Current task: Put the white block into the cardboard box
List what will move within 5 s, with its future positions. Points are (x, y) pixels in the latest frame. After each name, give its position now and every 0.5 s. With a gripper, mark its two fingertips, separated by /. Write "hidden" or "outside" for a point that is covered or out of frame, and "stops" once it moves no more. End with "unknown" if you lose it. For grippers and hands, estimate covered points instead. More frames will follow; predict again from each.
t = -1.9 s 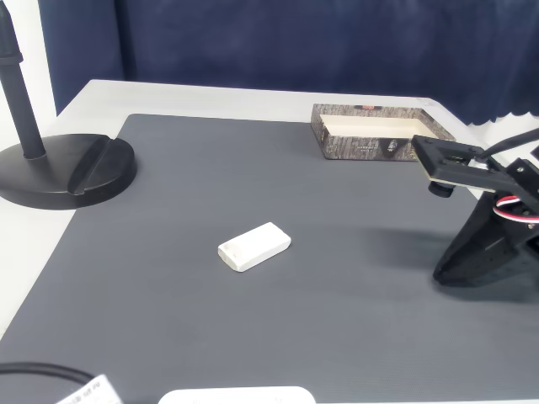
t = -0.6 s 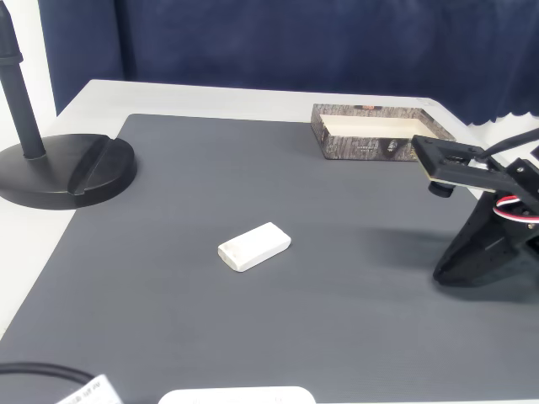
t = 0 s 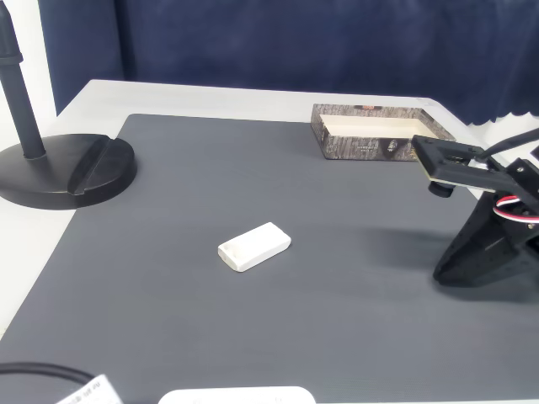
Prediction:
black robot gripper: (440, 282)/(435, 276) (440, 282)/(435, 276) (443, 284)/(438, 278) (455, 296)/(450, 290) (420, 255)/(415, 249) (354, 227)/(349, 221) (314, 216)/(310, 210) (284, 208)/(280, 203) (274, 213)/(271, 207) (264, 217)/(261, 212) (262, 222)/(258, 217)

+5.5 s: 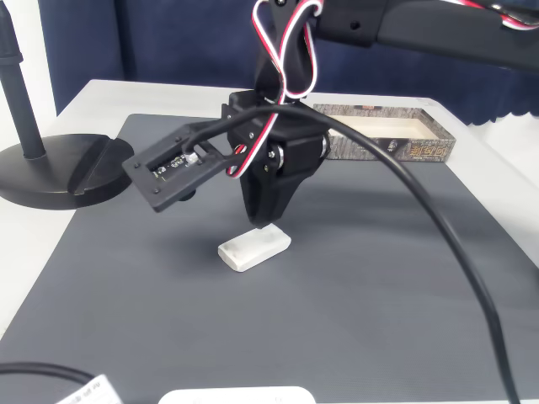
black robot gripper: (260, 226)/(254, 221) (261, 228)/(249, 218) (266, 233)/(245, 216) (279, 244)/(244, 218) (289, 250)/(244, 219) (292, 248)/(245, 216) (292, 256)/(245, 224) (289, 261)/(243, 229) (285, 265)/(241, 232) (278, 265)/(241, 234) (269, 262)/(239, 234)

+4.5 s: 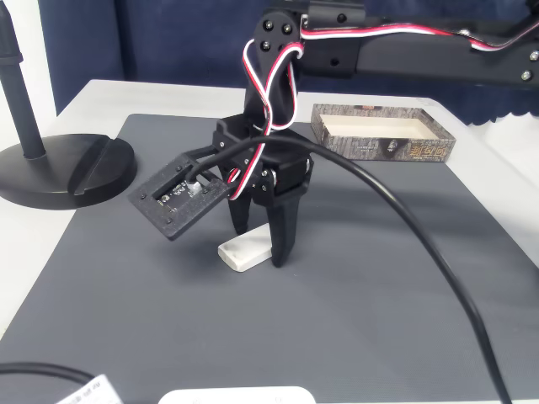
white block: (254, 247) (252, 246) (252, 245) (260, 239) (267, 233) (290, 199) (323, 163) (364, 125) (396, 96) (391, 102) (387, 112)
black robot gripper: (278, 265)/(241, 234) (269, 262)/(239, 234) (263, 259)/(240, 234) (271, 252)/(247, 227) (279, 246)/(254, 221) (300, 213)/(277, 187) (332, 176)/(312, 151) (371, 136)/(355, 113) (401, 105)/(389, 84) (397, 111)/(387, 92) (392, 119)/(383, 102)

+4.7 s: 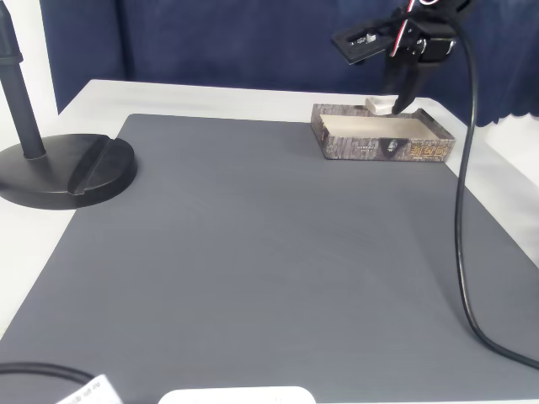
white block: (389, 105) (386, 116) (383, 127) (380, 130) (378, 132) (375, 132) (374, 131) (373, 130) (372, 132) (371, 134) (370, 136)
black robot gripper: (396, 113)/(386, 95) (390, 123)/(381, 106) (384, 133)/(377, 117) (381, 136)/(374, 120) (379, 137)/(372, 122) (378, 138)/(370, 123) (377, 137)/(369, 121) (376, 136)/(368, 118) (378, 125)/(372, 112) (381, 115)/(375, 106) (383, 105)/(379, 100)

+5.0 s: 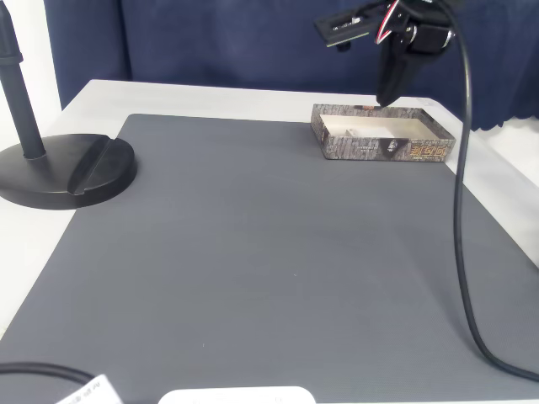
black robot gripper: (383, 105)/(379, 100) (367, 164)/(363, 158) (351, 223)/(346, 216) (391, 252)/(385, 245) (438, 270)/(432, 263) (454, 275)/(448, 268) (453, 282)/(447, 275) (447, 285)/(440, 277) (442, 285)/(435, 278) (441, 283)/(434, 276) (440, 281)/(434, 275)

